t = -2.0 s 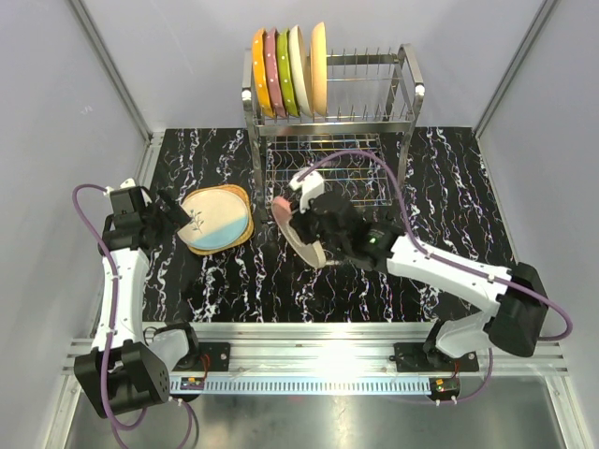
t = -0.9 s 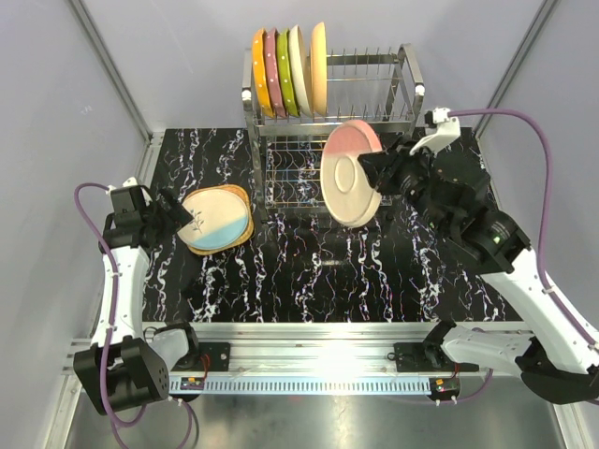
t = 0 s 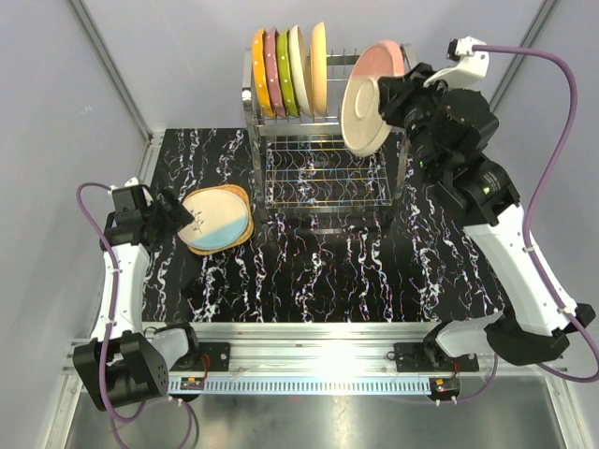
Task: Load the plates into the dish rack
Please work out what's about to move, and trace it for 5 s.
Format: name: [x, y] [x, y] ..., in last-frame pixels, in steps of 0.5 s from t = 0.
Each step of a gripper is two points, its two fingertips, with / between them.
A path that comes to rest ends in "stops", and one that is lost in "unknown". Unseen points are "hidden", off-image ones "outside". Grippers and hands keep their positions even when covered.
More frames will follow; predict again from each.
pink and cream plate: [372, 98] [376, 68] [368, 52] [350, 61] [348, 61] [344, 62] [342, 64] [341, 63] [335, 63] [327, 67] [327, 67]
robot's right gripper: [384, 78]/[388, 79] [390, 45]/[394, 47] [378, 28]/[382, 30] [359, 39]/[363, 41] [356, 40]/[360, 41] [340, 40]/[352, 44] [341, 45]/[350, 47] [334, 47]/[346, 49] [327, 45]/[339, 48] [313, 54]/[326, 58] [322, 61]/[339, 66]

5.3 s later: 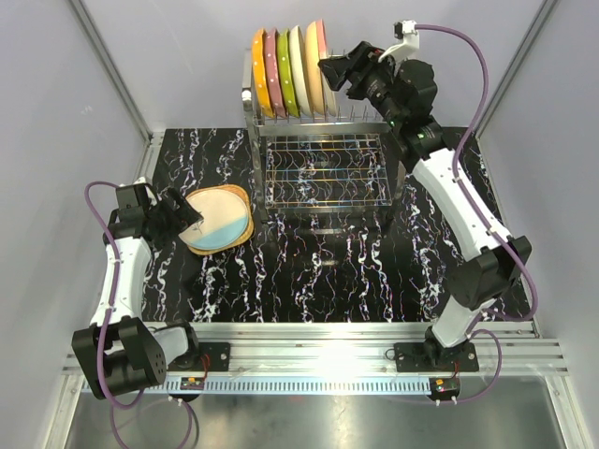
robot's left gripper: [176, 236]/[201, 216] [176, 237]/[201, 218] [179, 248]/[203, 229] [184, 252]/[195, 242] [189, 242]/[189, 242] [186, 238]/[187, 238] [186, 234]/[186, 233] [187, 232]/[187, 232] [188, 227]/[188, 227] [190, 227]/[190, 227] [172, 226]/[182, 218]
robot's right gripper: [321, 63]/[341, 66] [344, 89]/[367, 85] [354, 166]/[362, 162] [349, 189]/[354, 186] [347, 193]/[353, 190] [287, 241]/[300, 224] [241, 264]/[253, 234] [217, 256]/[226, 227] [219, 246]/[225, 227] [218, 237]/[222, 224] [218, 227]/[221, 218]

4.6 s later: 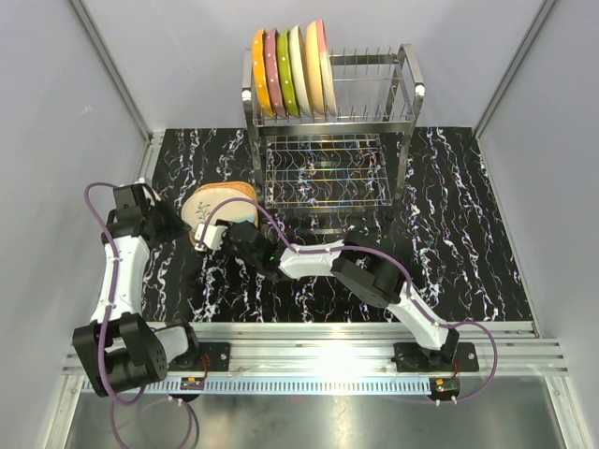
blue and cream plate: [219, 214] [219, 206] [221, 205] [228, 200] [243, 203] [264, 208] [341, 205] [376, 207] [380, 153] [389, 102] [410, 64]
robot's left gripper: [189, 226]/[189, 226] [166, 230]/[183, 216] [157, 239]/[181, 218] [158, 240]/[182, 218] [161, 239]/[186, 218] [163, 238]/[188, 216] [166, 237]/[190, 216] [168, 236]/[192, 215] stops
robot's right gripper: [220, 236]/[224, 224] [216, 223]/[219, 215] [207, 207]/[209, 203] [224, 192]/[227, 189] [228, 193]/[230, 189] [250, 195]/[253, 192] [332, 184]/[336, 184] [390, 180]/[393, 182] [402, 131]/[405, 133] [417, 62]/[419, 65] [440, 35]/[442, 39]

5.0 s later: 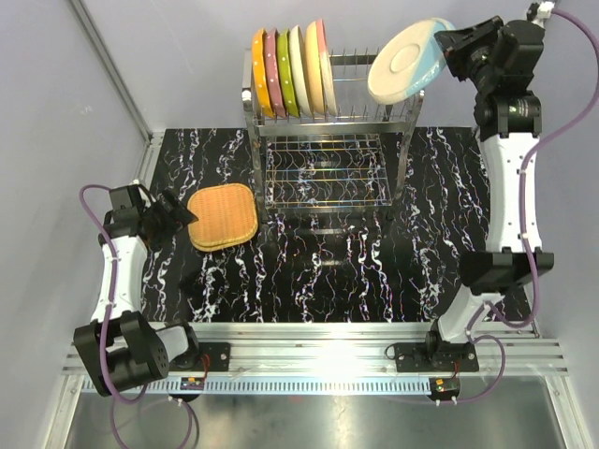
blue and cream plate: [412, 61] [400, 44] [378, 49] [363, 56] [357, 60] [351, 63] [348, 63] [343, 66] stops
robot's right gripper: [438, 34]/[439, 38] [425, 14]/[427, 18] [396, 20]/[398, 23] [383, 28]/[386, 31] [361, 35]/[365, 36] [353, 37]/[360, 38] [344, 36]/[354, 37] [335, 37]/[346, 39] [330, 44]/[344, 46] [341, 39]/[360, 41] [361, 107]/[373, 102]

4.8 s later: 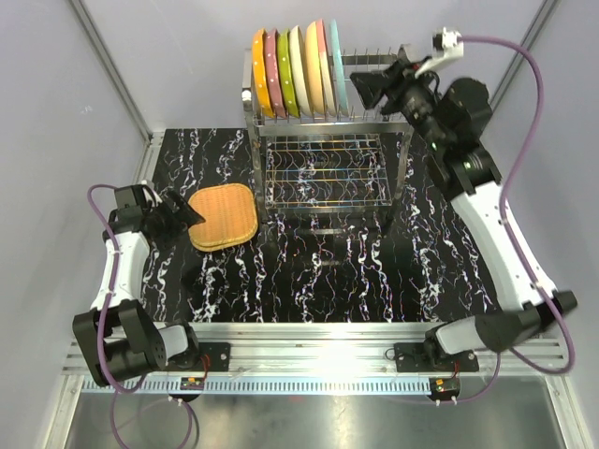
robot's left gripper: [180, 238]/[203, 219] [184, 244]/[205, 225] [186, 248]/[203, 232] [184, 238]/[196, 227] [186, 240]/[196, 231] [190, 238]/[196, 233] [192, 237]/[195, 234] [189, 232]/[191, 230] [187, 235]/[189, 233] stops
robot's right gripper: [353, 74]/[371, 72] [366, 160]/[374, 155] [361, 195]/[367, 192] [362, 195]/[366, 193] [363, 196]/[366, 194] [361, 196]/[364, 194] [361, 196]/[364, 194] [353, 201]/[358, 198] [298, 243]/[306, 233] [246, 269]/[252, 247] [225, 267]/[228, 244]

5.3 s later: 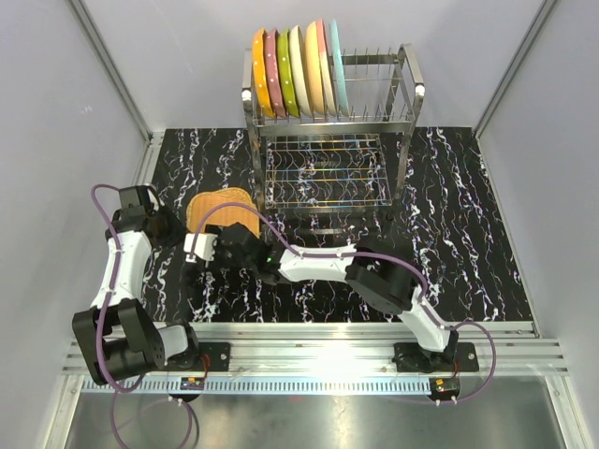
orange woven square plate: [223, 220] [223, 219] [224, 218] [228, 216] [240, 190] [298, 116] [376, 53] [381, 51] [367, 54] [364, 57] [360, 60]
robot's left gripper: [189, 235]/[191, 233] [189, 230]/[191, 229] [188, 225]/[192, 221] [167, 232]/[190, 212] [153, 234]/[178, 212] [150, 232]/[176, 211] [153, 233]/[179, 212] [159, 232]/[184, 212] stops
robot's right gripper: [210, 255]/[214, 234] [216, 243]/[218, 231] [218, 231]/[218, 229] [222, 233]/[223, 231] [230, 216]/[231, 215] [287, 141]/[290, 138] [390, 40]/[393, 39] [376, 45]/[378, 45] [363, 47]/[365, 46] [359, 44]/[361, 44] [355, 54]/[357, 54]

